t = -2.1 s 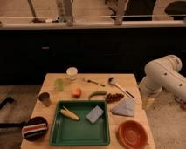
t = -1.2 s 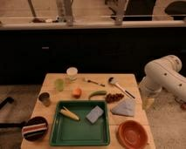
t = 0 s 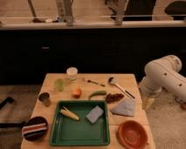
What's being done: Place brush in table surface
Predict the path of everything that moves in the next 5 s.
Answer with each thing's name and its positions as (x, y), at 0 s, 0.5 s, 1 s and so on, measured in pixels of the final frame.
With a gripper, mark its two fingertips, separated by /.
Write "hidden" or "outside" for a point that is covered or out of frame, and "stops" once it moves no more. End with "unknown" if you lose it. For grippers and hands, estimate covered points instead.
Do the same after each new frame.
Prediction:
robot's right gripper: (145, 109)/(139, 88) (144, 108)/(139, 87) (139, 101)/(140, 82) (131, 92)/(138, 77) (127, 90)/(139, 78) (126, 89)/(139, 78) (122, 88)/(134, 79) (119, 88)/(130, 79) (119, 87)/(131, 80) (119, 88)/(131, 81) (120, 89)/(133, 83)

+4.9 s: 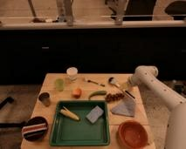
white and black dish brush: (121, 88) (121, 88) (121, 88) (121, 88) (121, 88) (122, 88) (122, 85) (122, 82) (123, 78) (124, 77) (124, 75)
robot's right gripper: (120, 88)/(133, 83) (120, 91)/(132, 84) (118, 93)/(130, 85) (120, 93)/(130, 86) (123, 90)/(126, 88) (125, 90)/(126, 89) (125, 87)/(126, 86) (124, 83)/(124, 82) (124, 79)/(125, 79) (125, 77)/(125, 77) (125, 76)/(126, 75)

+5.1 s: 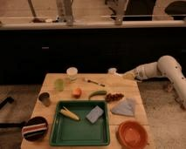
white and black dish brush: (124, 75) (124, 74) (122, 72) (121, 68) (121, 67) (122, 72) (121, 77) (119, 82) (119, 85) stops
robot's right gripper: (125, 75)/(126, 75) (125, 74)/(126, 74) (124, 72)/(125, 72) (123, 69)/(124, 68) (123, 67)/(124, 67) (124, 72)/(124, 71) (123, 76)/(123, 76) (121, 81)/(121, 81) (121, 86)/(121, 85) (122, 87)/(123, 87) (122, 86)/(123, 85)

